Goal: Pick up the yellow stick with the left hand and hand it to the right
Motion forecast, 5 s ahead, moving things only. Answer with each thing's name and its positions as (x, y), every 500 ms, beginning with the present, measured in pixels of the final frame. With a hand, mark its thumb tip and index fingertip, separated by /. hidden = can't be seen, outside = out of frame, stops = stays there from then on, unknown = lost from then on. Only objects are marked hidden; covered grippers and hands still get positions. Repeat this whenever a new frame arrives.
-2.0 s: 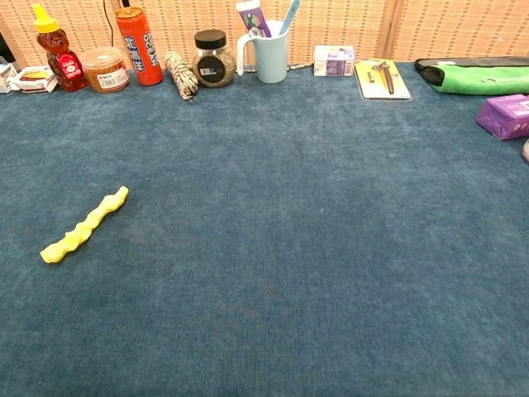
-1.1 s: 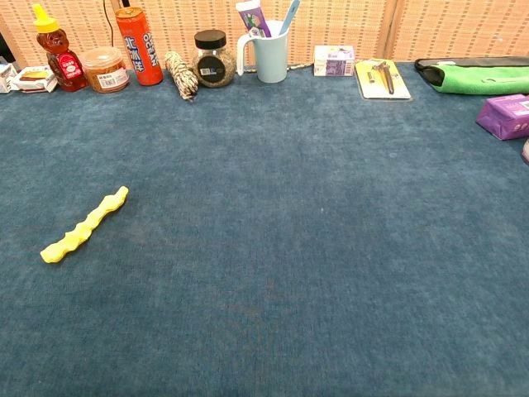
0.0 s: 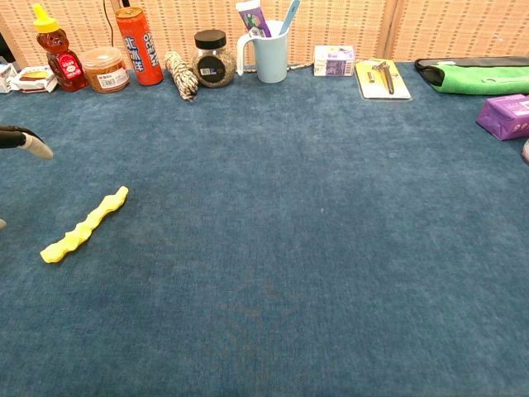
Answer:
yellow clay stick: (86, 225) (86, 225) (86, 225) (85, 224) (82, 221) (76, 216) stops
left robot hand: (4, 223)/(51, 156) (54, 248)/(93, 165) (84, 257)/(122, 175) (71, 260)/(109, 177) (56, 252)/(93, 169) (41, 235)/(77, 155) (34, 225)/(60, 163) (28, 219)/(33, 210) (25, 226)/(30, 214) (37, 235)/(42, 218) (44, 242)/(47, 224)

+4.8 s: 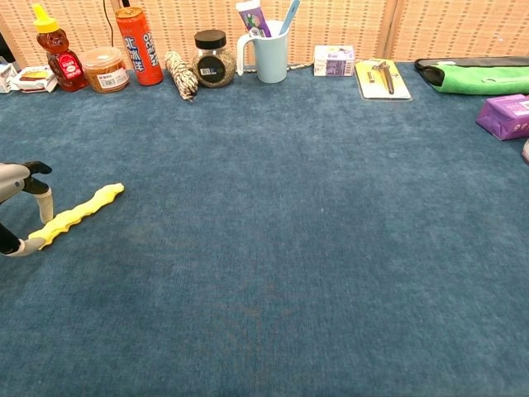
yellow clay stick: (75, 214) (72, 212) (75, 214) (82, 213) (85, 188) (86, 157) (97, 123) (122, 100) (154, 98) (203, 66) (239, 64)
left robot hand: (44, 240)/(47, 222) (43, 244)/(46, 227) (52, 247)/(54, 230) (60, 239)/(65, 227) (46, 190)/(61, 187) (36, 141)/(57, 144) (47, 99)/(68, 105) (70, 68)/(92, 76) (104, 62)/(126, 71) (153, 25)/(174, 29) (194, 17)/(213, 23)
right robot hand: outside outside outside outside outside outside outside outside outside (511, 139)/(479, 98) (435, 135)/(420, 105)

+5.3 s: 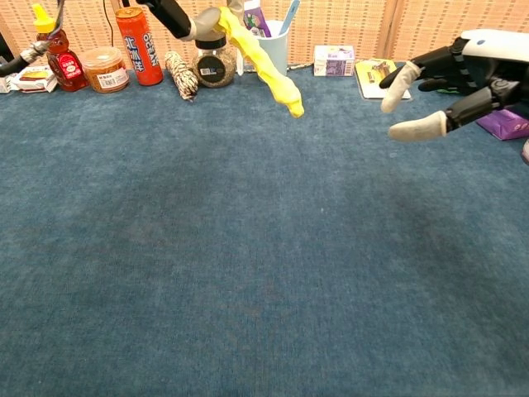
yellow clay stick: (261, 63) (285, 71) (299, 73) (305, 77) (305, 81) (310, 79) (314, 73) (319, 70) (321, 71) stops
left robot hand: (219, 12)/(236, 20) (249, 20)/(265, 28) (265, 22)/(280, 28) (274, 25)/(288, 31) (279, 26)/(293, 31) (283, 23)/(298, 30) (290, 17)/(304, 23) (293, 14)/(306, 19) (291, 19)/(305, 24) (285, 19)/(299, 25) (279, 17)/(294, 22)
right robot hand: (390, 132)/(385, 110) (358, 130)/(360, 113) (337, 133)/(342, 119) (327, 133)/(339, 122) (322, 132)/(335, 122) (325, 128)/(336, 118) (325, 126)/(337, 116) (325, 124)/(339, 115) (327, 120)/(343, 114) (331, 118)/(349, 114) (335, 124)/(353, 119)

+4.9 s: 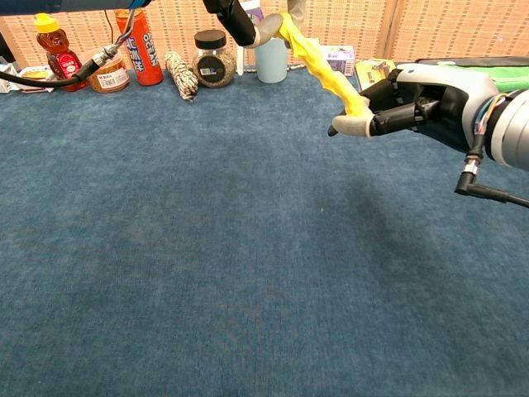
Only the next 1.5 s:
yellow clay stick: (325, 71) (323, 69) (322, 65) (368, 79)
left robot hand: (281, 18)/(296, 23) (273, 12)/(288, 16) (250, 3)/(265, 10) (210, 0)/(228, 3)
right robot hand: (333, 123)/(352, 118) (341, 126)/(359, 122) (352, 126)/(369, 122) (374, 124)/(390, 120)

